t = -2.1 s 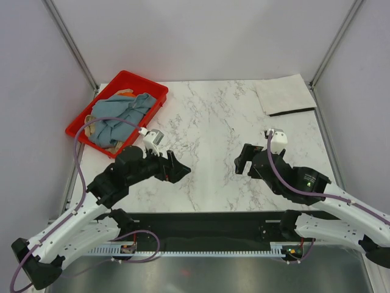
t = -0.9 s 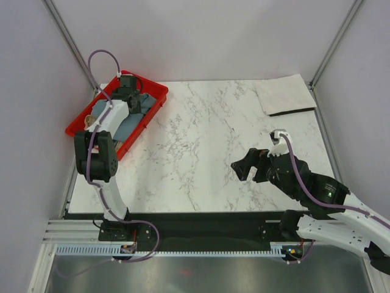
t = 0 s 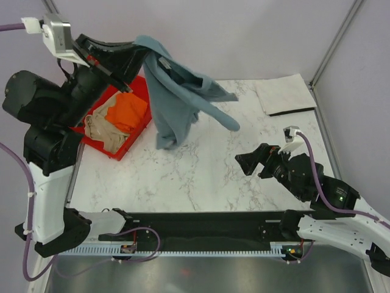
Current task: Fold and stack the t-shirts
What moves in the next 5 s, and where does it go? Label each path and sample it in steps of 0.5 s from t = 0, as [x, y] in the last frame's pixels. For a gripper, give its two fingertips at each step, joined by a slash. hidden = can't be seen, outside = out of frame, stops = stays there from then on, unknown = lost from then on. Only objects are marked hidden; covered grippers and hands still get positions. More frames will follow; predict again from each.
blue-grey t-shirt: [179, 93] [208, 145] [211, 157] [215, 168] [217, 172] [217, 172] [230, 150] [234, 146] [227, 161] stops
robot's left gripper: [156, 41]/[156, 41] [175, 160]/[175, 160] [172, 158]/[172, 158] [175, 160]/[175, 160] [175, 163]/[175, 163] [175, 163]/[175, 163] [185, 132]/[185, 132] [180, 150]/[180, 150] [174, 157]/[184, 158] [186, 160]/[193, 160] [210, 175]/[217, 175]
robot's right gripper: [235, 156]/[253, 155] [235, 165]/[252, 167] [258, 158]/[273, 166] [272, 159]/[279, 164] [275, 158]/[282, 163] [279, 160]/[281, 162] [310, 114]/[310, 114] [303, 99]/[303, 99] [232, 143]/[232, 143] [217, 153]/[222, 154] [241, 133]/[247, 135]

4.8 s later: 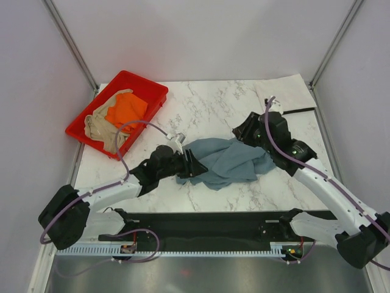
blue-grey t-shirt: [227, 161] [227, 161] [227, 161] [227, 161] [227, 161] [227, 161] [206, 158] [198, 159] [203, 160] stops
robot's left gripper: [201, 169]/[207, 169] [209, 174]/[216, 173] [216, 167]/[221, 166] [213, 169]/[218, 168] [214, 168]/[217, 167] [214, 161]/[214, 161] [147, 133]/[147, 133] [134, 137]/[134, 137] [153, 158]/[153, 158] [155, 162]/[155, 162] [156, 163]/[156, 163]
robot's right gripper: [233, 131]/[239, 133] [245, 138]/[251, 140] [247, 137]/[253, 139] [248, 137]/[254, 139] [248, 138]/[255, 140] [252, 133]/[259, 136] [256, 135]/[265, 139] [261, 138]/[269, 143] [258, 146]/[263, 148] [265, 129]/[269, 131] [260, 132]/[263, 134]

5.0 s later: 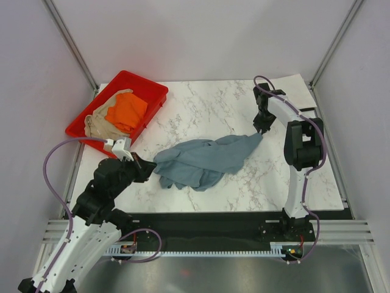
blue-grey t-shirt: [204, 160] [204, 160] [204, 160] [207, 150] [216, 141] [227, 164] [228, 150] [218, 125] [197, 143] [224, 179] [228, 171]
robot's left gripper: [156, 163]/[156, 163] [156, 164]/[156, 164] [156, 164]/[156, 164] [154, 158]/[154, 158] [124, 86]/[124, 86] [76, 120]/[76, 120] [138, 60]/[138, 60] [135, 25]/[135, 25] [77, 108]/[77, 108] [71, 105]/[71, 105] [173, 57]/[173, 57]
robot's right gripper: [260, 132]/[263, 134] [256, 133]/[258, 135] [257, 134]/[258, 135] [266, 127]/[266, 127] [337, 77]/[337, 77] outside [331, 64]/[331, 64] [329, 38]/[329, 38] [373, 92]/[373, 92] [388, 89]/[388, 89] [290, 84]/[290, 84]

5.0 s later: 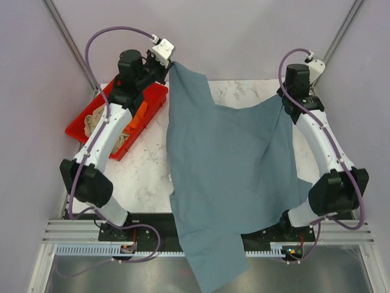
blue-grey t-shirt: [229, 170] [221, 150] [223, 146] [223, 151] [224, 158] [226, 161] stops
robot's left gripper: [173, 62]/[173, 62] [169, 77]/[169, 77] [166, 75]/[166, 75] [166, 87]/[166, 87] [172, 122]/[172, 122] [172, 145]/[172, 145] [170, 149]/[170, 149] [175, 164]/[175, 164] [174, 168]/[178, 170] [175, 160]/[180, 161] [162, 164]/[168, 163]
robot's right gripper: [289, 87]/[289, 87] [285, 92]/[285, 92] [285, 75]/[285, 75] [291, 86]/[291, 86] [295, 105]/[295, 105] [296, 115]/[296, 115] [296, 117]/[296, 117] [298, 122]/[298, 122] [303, 121]/[306, 125] [306, 134]/[309, 138] [310, 159]/[313, 163]

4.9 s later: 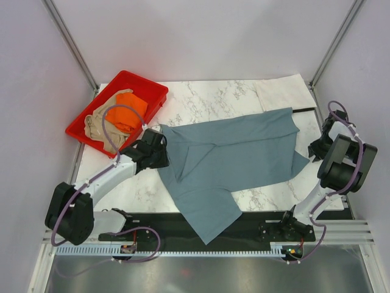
blue-grey t-shirt: [226, 164] [226, 164] [226, 164] [228, 164] [229, 164] [232, 166] [236, 170] stops
robot's left gripper: [163, 163]/[168, 163] [161, 167]/[168, 165] [162, 166]/[169, 164] [163, 164]/[170, 162] [164, 166]/[171, 164] [171, 172]/[176, 170] [172, 170]/[177, 169] [162, 159]/[169, 157] [173, 148]/[178, 145] [170, 144]/[174, 141] [167, 148]/[171, 146]
robot's right gripper: [311, 158]/[314, 162] [309, 163]/[312, 167] [310, 162]/[310, 162] [317, 176]/[317, 176] [316, 169]/[316, 169] [296, 157]/[296, 157] [309, 172]/[309, 172] [295, 149]/[298, 152] [213, 137]/[219, 136] [206, 143]/[212, 144] [193, 160]/[199, 161]

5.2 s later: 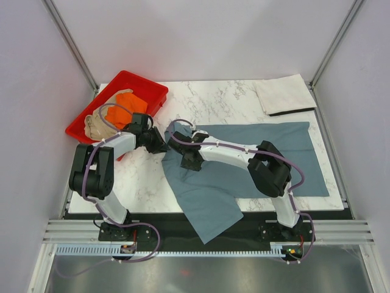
robot's left gripper: [167, 150]/[169, 148] [163, 151]/[165, 150] [163, 148]/[164, 147] [168, 143]/[168, 143] [166, 140]/[166, 140] [164, 140]/[164, 140] [163, 140]/[163, 140] [162, 140]/[163, 140] [168, 122]/[170, 121] [172, 133]/[174, 133] [170, 132]/[172, 131]
robot's right gripper: [188, 167]/[194, 168] [188, 170]/[193, 172] [192, 173]/[192, 173] [193, 169]/[193, 169] [200, 170]/[200, 170] [206, 172]/[206, 172] [212, 174]/[212, 174] [214, 175]/[215, 175] [214, 152]/[219, 152] [226, 134]/[230, 134] [240, 135]/[243, 136]

